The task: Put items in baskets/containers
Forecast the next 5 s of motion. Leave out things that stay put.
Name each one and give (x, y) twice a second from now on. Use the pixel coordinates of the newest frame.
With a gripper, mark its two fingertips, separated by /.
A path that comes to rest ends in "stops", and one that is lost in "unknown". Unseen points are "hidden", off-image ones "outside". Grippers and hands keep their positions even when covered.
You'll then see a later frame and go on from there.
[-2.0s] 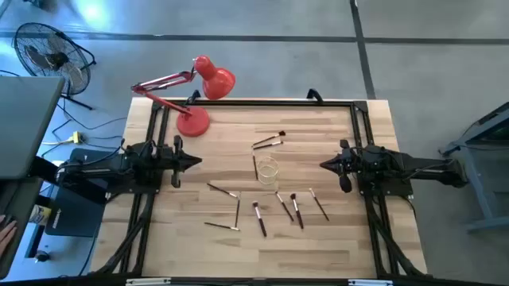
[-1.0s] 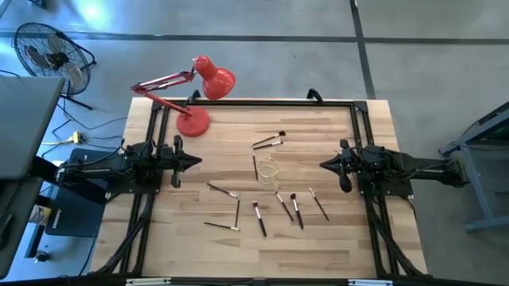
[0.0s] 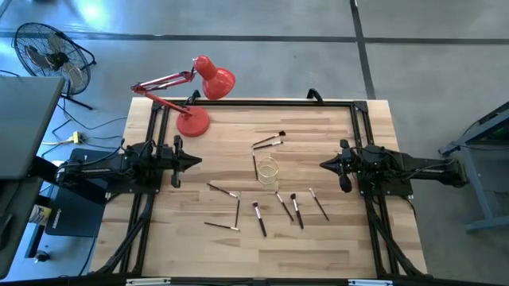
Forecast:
robot's left gripper: (202, 161)/(202, 161) (202, 161)/(202, 161) (202, 161)/(202, 161) (202, 158)/(202, 165) (208, 158)/(208, 166) (222, 164)/(221, 172) (233, 185)/(231, 193) (238, 189)/(235, 197) (238, 193)/(236, 200) stops

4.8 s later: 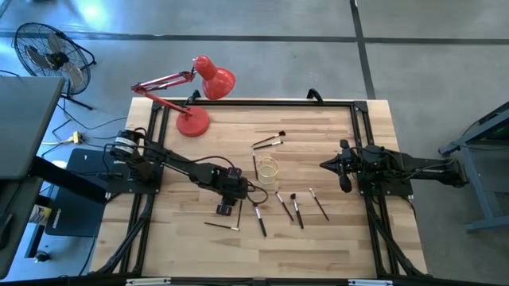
thin black makeup brush: hidden (220, 200) (227, 191) (239, 175) (250, 164) (259, 162) (268, 159) (268, 160) (267, 169) stops
robot's left gripper: (239, 194)/(237, 202) (238, 198)/(238, 199) (240, 191)/(240, 191) (247, 168)/(247, 168) (256, 148)/(256, 148) (271, 144)/(271, 144) (273, 150)/(273, 150) (273, 151)/(273, 153) (272, 148)/(273, 154) (258, 152)/(260, 158) (245, 159)/(247, 165)

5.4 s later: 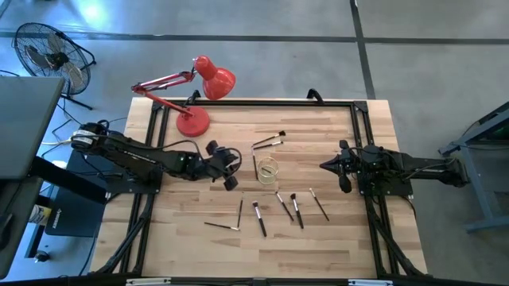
slim pale-tipped makeup brush: (240, 210) (240, 210) (240, 210) (240, 210) (240, 210) (240, 210) (240, 210) (240, 210) (237, 208) (232, 202) (233, 196)
robot's left gripper: (239, 157)/(241, 162) (237, 169)/(239, 172) (234, 192)/(234, 192) (233, 199)/(233, 199) (240, 184)/(243, 186) (243, 187)/(245, 189) (243, 189)/(246, 191) (243, 192)/(246, 194) (243, 192)/(244, 192) (245, 186)/(245, 186) (249, 173)/(249, 173)

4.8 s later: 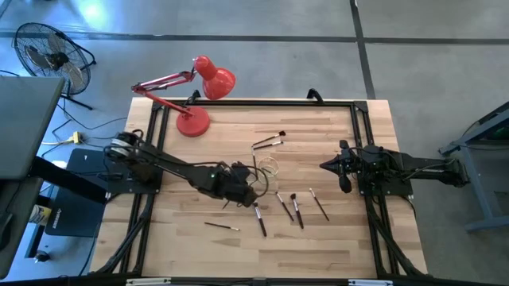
slim pale-tipped makeup brush: (233, 196) hidden hidden hidden (266, 166) stops
robot's left gripper: (247, 179)/(247, 179) (257, 163)/(257, 163) (274, 143)/(274, 143) (284, 144)/(284, 144) (283, 150)/(283, 150) (282, 151)/(283, 153) (275, 146)/(277, 150) (235, 167)/(237, 171) (219, 183)/(219, 183) (221, 192)/(221, 192) (222, 187)/(222, 187)

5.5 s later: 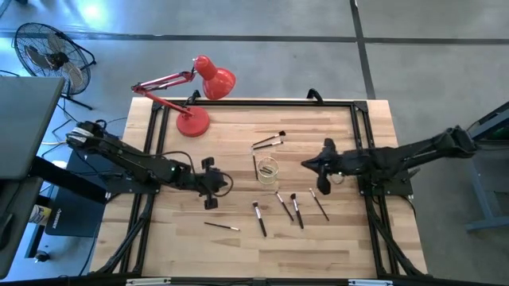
small black and silver makeup brush: (319, 204) (319, 204) (319, 204) (319, 204) (319, 204) (319, 204) (319, 204) (319, 204) (318, 202) (316, 196) (278, 164)
robot's right gripper: (301, 164)/(301, 164) (306, 180)/(306, 179) (312, 188)/(314, 185) (311, 189)/(315, 186) (310, 190)/(313, 186) (309, 192)/(313, 189) (305, 188)/(309, 185) (309, 192)/(311, 190) (311, 193)/(311, 193) (301, 184)/(301, 184) (274, 155)/(274, 155)

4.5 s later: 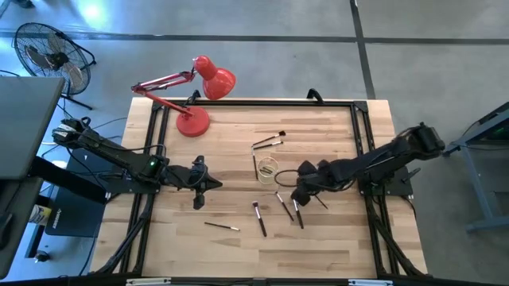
small black and silver makeup brush: (316, 196) (278, 164) (264, 160) (267, 164) (267, 168) stops
robot's right gripper: (301, 184)/(301, 184) (274, 155)/(274, 155) (259, 153)/(259, 153) (265, 157)/(265, 157) (263, 161)/(265, 157) (277, 155)/(278, 152) (295, 175)/(295, 175) (301, 192)/(301, 192) (297, 196)/(298, 195) (295, 196)/(299, 192) (292, 198)/(296, 194)

